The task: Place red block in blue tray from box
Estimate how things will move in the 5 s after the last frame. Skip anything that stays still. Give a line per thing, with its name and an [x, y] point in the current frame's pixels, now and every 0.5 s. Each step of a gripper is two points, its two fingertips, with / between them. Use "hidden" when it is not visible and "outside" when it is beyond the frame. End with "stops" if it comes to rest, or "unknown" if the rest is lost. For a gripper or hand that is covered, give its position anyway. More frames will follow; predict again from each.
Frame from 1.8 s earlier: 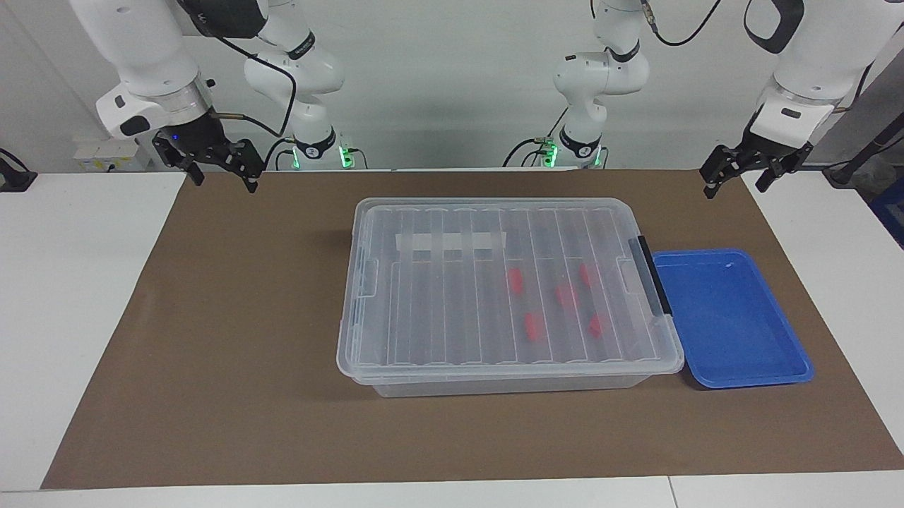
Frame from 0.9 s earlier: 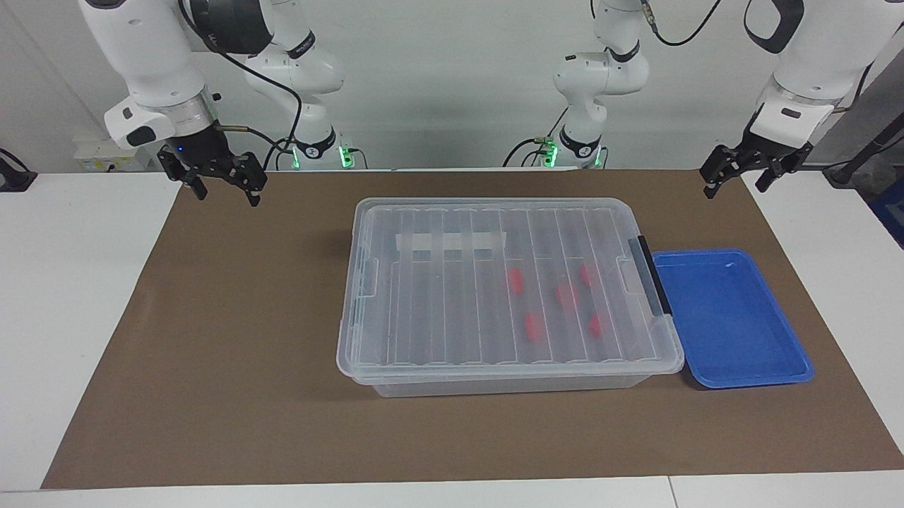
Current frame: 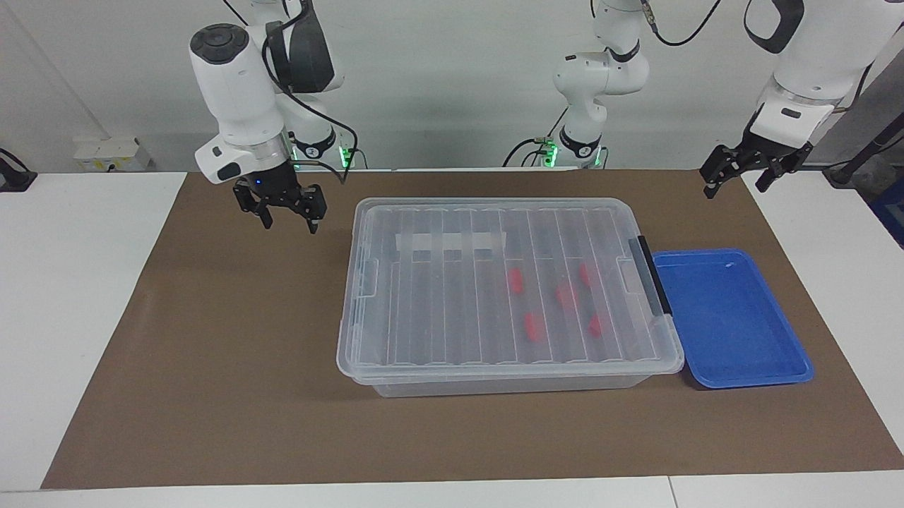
clear plastic lid: [501, 284] [501, 284] [501, 284] [501, 284] [501, 284] [484, 285] [455, 285] [414, 285] [392, 286] [384, 286] [378, 286]
robot's left gripper: [712, 194]/[760, 187] [712, 194]/[760, 187] [712, 194]/[760, 187] [712, 194]/[760, 187] [712, 194]/[760, 187] [712, 194]/[760, 187] [712, 194]/[760, 187] [712, 194]/[760, 187] [712, 194]/[760, 187] [712, 194]/[760, 187] [691, 194]/[739, 187]
robot's right gripper: [269, 225]/[312, 230] [303, 245]/[344, 248] [321, 251]/[362, 253] [324, 252]/[364, 253] [320, 252]/[361, 253] [302, 249]/[344, 250] [271, 252]/[313, 250] [234, 257]/[277, 251] [209, 260]/[253, 252] [198, 260]/[243, 253] [194, 259]/[242, 253]

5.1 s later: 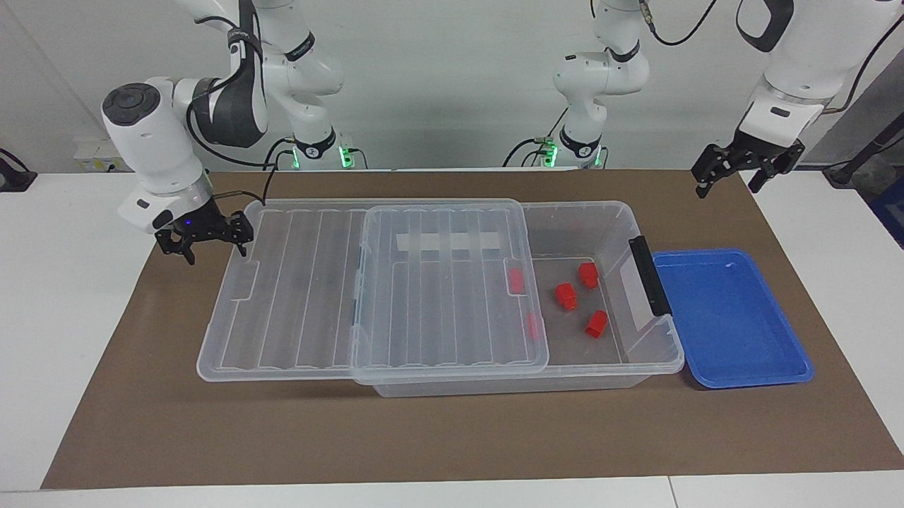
red block: [565, 296] [565, 296] [565, 296] [567, 299] [568, 299] [568, 299] [568, 299] [578, 292] [628, 253] [728, 233] [741, 273]
robot's left gripper: [677, 201]/[721, 191] [597, 231]/[634, 220] [568, 268]/[606, 257] [556, 310]/[591, 299] [554, 311]/[589, 300] [552, 303]/[586, 293] [557, 303]/[578, 297] [566, 299]/[579, 295] [612, 249]/[627, 244] [723, 228]/[740, 228] [735, 273]/[751, 274]
robot's right gripper: [195, 258]/[244, 252] [208, 240]/[257, 241] [214, 209]/[264, 213] [202, 189]/[255, 193] stops

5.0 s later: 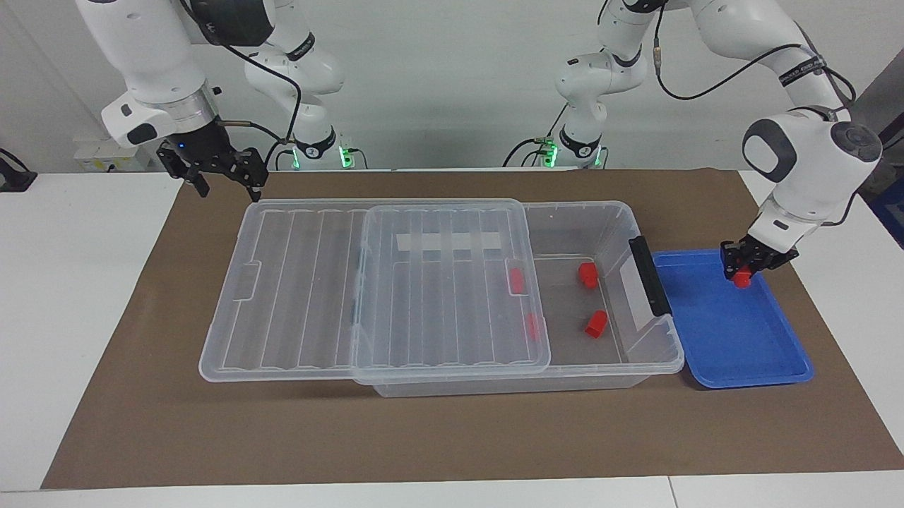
clear plastic lid: [377, 286] [377, 286] [377, 286] [377, 286] [377, 286] [386, 286] [411, 286] [448, 285] [485, 284] [497, 284] [500, 284]
red block: [742, 277] [730, 286] [722, 299] [718, 303] [714, 303] stops
robot's left gripper: [731, 275]/[747, 275] [720, 285]/[735, 285] [712, 299]/[726, 300] [708, 303]/[722, 304] [704, 304]/[718, 305] [702, 305]/[718, 306] [696, 303]/[728, 304] [707, 286]/[748, 289] [710, 201]/[759, 202] [656, 200]/[705, 201] [648, 191]/[699, 193]
robot's right gripper: [206, 192]/[256, 197] [221, 225]/[230, 226] [206, 252]/[207, 252] [209, 272]/[210, 272] [217, 277]/[217, 277] [234, 277]/[234, 277] [257, 275]/[257, 275] [295, 271]/[296, 271] [333, 262]/[333, 262] [344, 256]/[345, 256] [347, 256]/[347, 256]

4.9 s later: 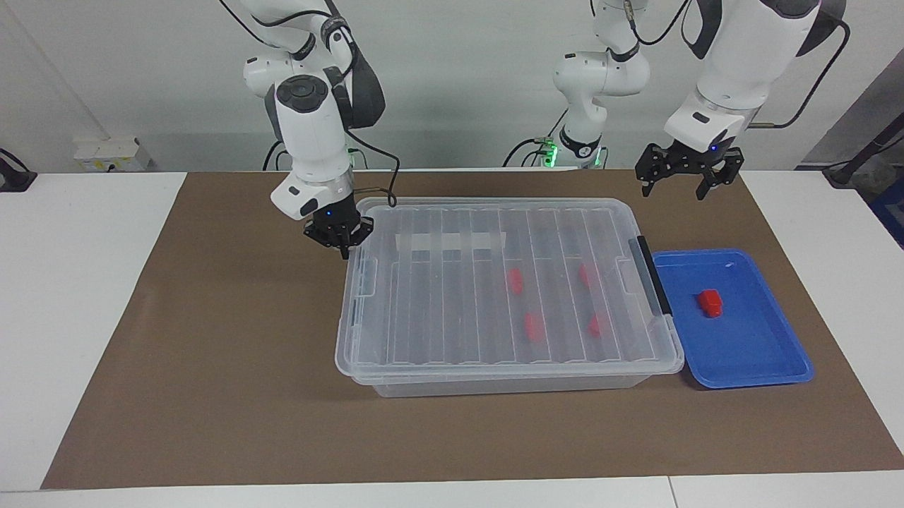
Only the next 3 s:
robot's right gripper: [347, 256]/[347, 256] [332, 245]/[332, 245] [272, 232]/[286, 234] [232, 195]/[280, 203] [222, 195]/[272, 202] [212, 188]/[263, 195] [208, 184]/[259, 189]

